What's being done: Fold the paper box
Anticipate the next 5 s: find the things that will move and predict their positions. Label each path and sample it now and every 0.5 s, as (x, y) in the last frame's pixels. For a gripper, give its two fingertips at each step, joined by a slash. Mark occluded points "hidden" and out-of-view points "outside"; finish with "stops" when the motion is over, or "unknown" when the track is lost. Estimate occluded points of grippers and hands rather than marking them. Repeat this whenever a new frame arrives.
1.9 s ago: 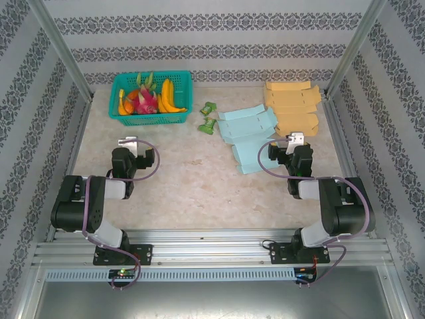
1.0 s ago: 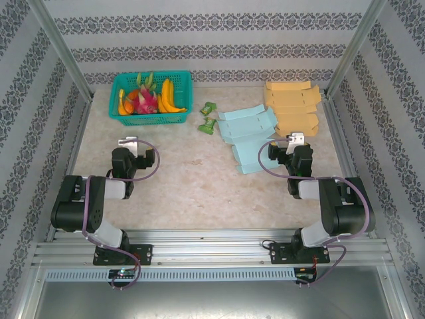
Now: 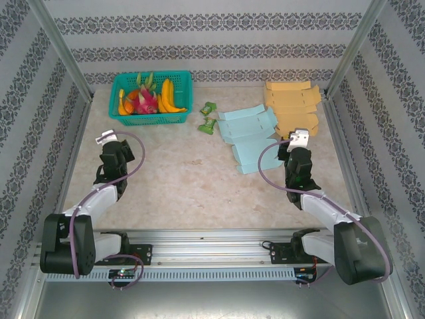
light blue paper box: (250, 137) (250, 137) (250, 137) (250, 137) (245, 145) (237, 160) (229, 174) (229, 174) (230, 173) (230, 160) (227, 161)
robot's left gripper: (113, 145)/(122, 142) (151, 143)/(157, 142) (172, 151)/(178, 150) (172, 158)/(178, 157) (172, 161)/(178, 160) (178, 162)/(184, 160) (167, 167)/(174, 163) (186, 174)/(198, 167) (195, 175)/(196, 175) (204, 139)/(204, 139) (203, 137)/(204, 138)
robot's right gripper: (288, 136)/(296, 137) (247, 124)/(260, 122) (219, 126)/(230, 125) (215, 128)/(221, 127) (218, 127)/(218, 127) (228, 138)/(228, 138) (200, 165)/(209, 162) (227, 167)/(240, 164) (235, 173)/(252, 169) (230, 136)/(248, 127) (252, 135)/(260, 119)

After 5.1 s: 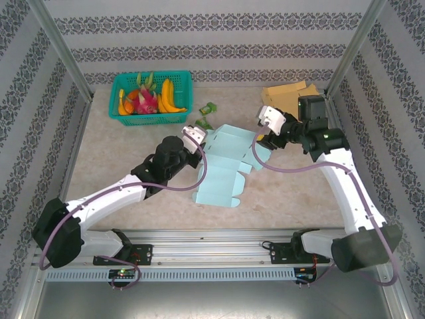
light blue paper box: (226, 163) (226, 165) (226, 164) (225, 164) (226, 161) (226, 163) (226, 165) (225, 164) (223, 166) (221, 169) (224, 172)
robot's left gripper: (202, 139)/(203, 139) (202, 139)/(203, 139) (202, 139)/(202, 140) (199, 137)/(202, 139) (183, 138)/(193, 139) (200, 153)/(208, 152) (204, 150)/(211, 150) (195, 136)/(202, 134) (207, 137)/(213, 136) (205, 141)/(212, 140) (181, 165)/(188, 165)
robot's right gripper: (257, 136)/(264, 120) (256, 139)/(261, 124) (253, 144)/(255, 133) (252, 142)/(252, 142) (253, 138)/(253, 138) (253, 141)/(253, 141) (252, 143)/(252, 143) (252, 144)/(252, 144) (249, 143)/(249, 143) (246, 147)/(246, 147) (244, 147)/(244, 147)

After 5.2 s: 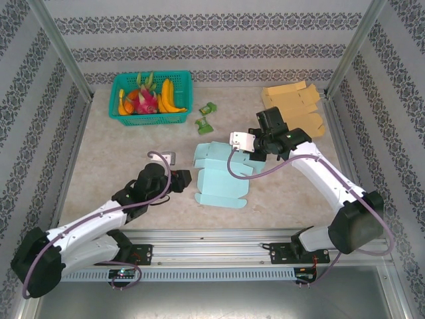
light blue paper box: (225, 173) (226, 175) (225, 175) (224, 173) (223, 171) (222, 173) (219, 177) (216, 181) stops
robot's left gripper: (185, 172)/(191, 173) (199, 170)/(205, 171) (195, 162)/(200, 162) (185, 163)/(191, 162) (194, 163)/(200, 163) (198, 163)/(204, 162) (179, 167)/(186, 167) (163, 170)/(172, 170) (166, 173)/(176, 174) (173, 172)/(182, 174) (180, 173)/(188, 175)
robot's right gripper: (244, 147)/(244, 147) (244, 150)/(244, 150) (244, 150)/(244, 150) (243, 151)/(243, 151) (243, 151)/(243, 151) (242, 152)/(242, 152) (240, 152)/(240, 152) (228, 151)/(228, 151) (225, 150)/(225, 150) stops

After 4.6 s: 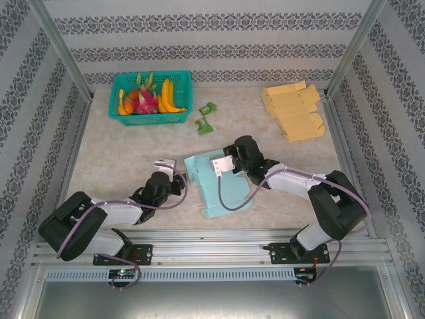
light blue paper box: (218, 182) (219, 181) (219, 180) (219, 180) (217, 179) (214, 179) (211, 179) (208, 177) (208, 176) (205, 176) (202, 176)
robot's left gripper: (175, 171)/(183, 173) (182, 172)/(188, 174) (186, 172)/(192, 173) (190, 170)/(195, 172) (193, 170)/(198, 172) (190, 166)/(196, 167) (192, 161)/(196, 162) (185, 156)/(189, 156) (183, 158)/(191, 158) (187, 156)/(189, 156) (182, 160)/(184, 160)
robot's right gripper: (225, 151)/(225, 151) (225, 150)/(225, 150) (225, 150)/(225, 150) (225, 151)/(225, 151) (223, 154)/(223, 154) (223, 156)/(223, 156) (223, 156)/(223, 156) (219, 156)/(219, 156) (220, 156)/(220, 156) (218, 156)/(218, 156) (222, 162)/(222, 149)

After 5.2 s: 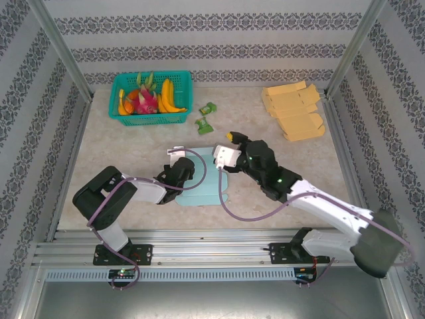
light blue paper box: (201, 176) (201, 180) (201, 184) (201, 188) (201, 188) (202, 188) (202, 187) (202, 188) (202, 189) (201, 190) (199, 191)
robot's left gripper: (180, 161)/(182, 161) (182, 169)/(184, 169) (182, 175)/(183, 175) (177, 174)/(178, 174) (175, 175)/(177, 175) (176, 176)/(178, 176) (178, 176)/(179, 176) (177, 176)/(179, 176) (178, 177)/(179, 177) stops
robot's right gripper: (220, 153)/(227, 137) (224, 155)/(237, 151) (213, 157)/(226, 156) (207, 156)/(219, 156) (198, 161)/(209, 162) (209, 167)/(221, 167) (215, 168)/(228, 168) (214, 171)/(227, 170) (215, 170)/(228, 169) (213, 175)/(226, 173) (201, 180)/(213, 178)

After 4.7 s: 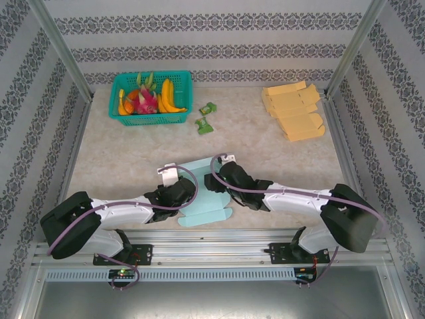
light blue paper box: (201, 190) (197, 191) (191, 191) (189, 188) (190, 188) (190, 188) (190, 187) (190, 186) (195, 185) stops
robot's left gripper: (177, 178)/(179, 178) (175, 180)/(176, 180) (170, 177)/(171, 177) (170, 174)/(172, 174) (170, 172)/(172, 172) (171, 172)/(173, 172) (169, 172)/(171, 172) (167, 173)/(169, 173) (170, 175)/(172, 174) stops
robot's right gripper: (207, 177)/(220, 175) (201, 181)/(213, 178) (222, 178)/(235, 175) (229, 174)/(241, 169) (215, 175)/(225, 167) (209, 180)/(218, 172) (203, 175)/(210, 169) (203, 167)/(207, 164) (210, 159)/(211, 158) (206, 164)/(214, 161) (211, 164)/(212, 163)

